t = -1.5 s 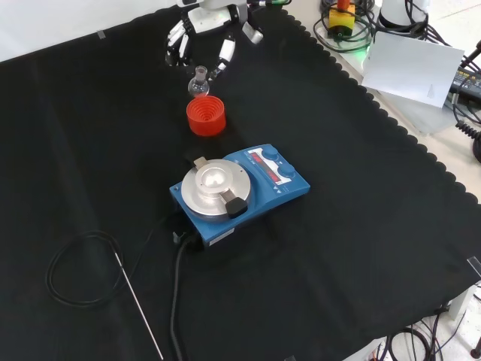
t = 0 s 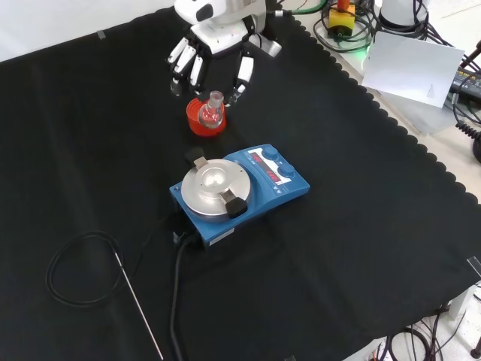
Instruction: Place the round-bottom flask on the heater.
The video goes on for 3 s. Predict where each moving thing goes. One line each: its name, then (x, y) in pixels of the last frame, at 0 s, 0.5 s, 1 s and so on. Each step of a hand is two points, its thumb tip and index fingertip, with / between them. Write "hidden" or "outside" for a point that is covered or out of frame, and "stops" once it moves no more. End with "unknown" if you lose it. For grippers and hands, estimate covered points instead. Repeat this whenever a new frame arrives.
clear round-bottom flask: (212, 112) (209, 129) (210, 150) (213, 165) (215, 172) stops
white robot hand: (226, 104)/(204, 99) (224, 120)/(202, 116) (225, 142)/(203, 138) (228, 158)/(204, 155) (229, 163)/(203, 162) (226, 160)/(193, 163) (225, 156)/(183, 162)

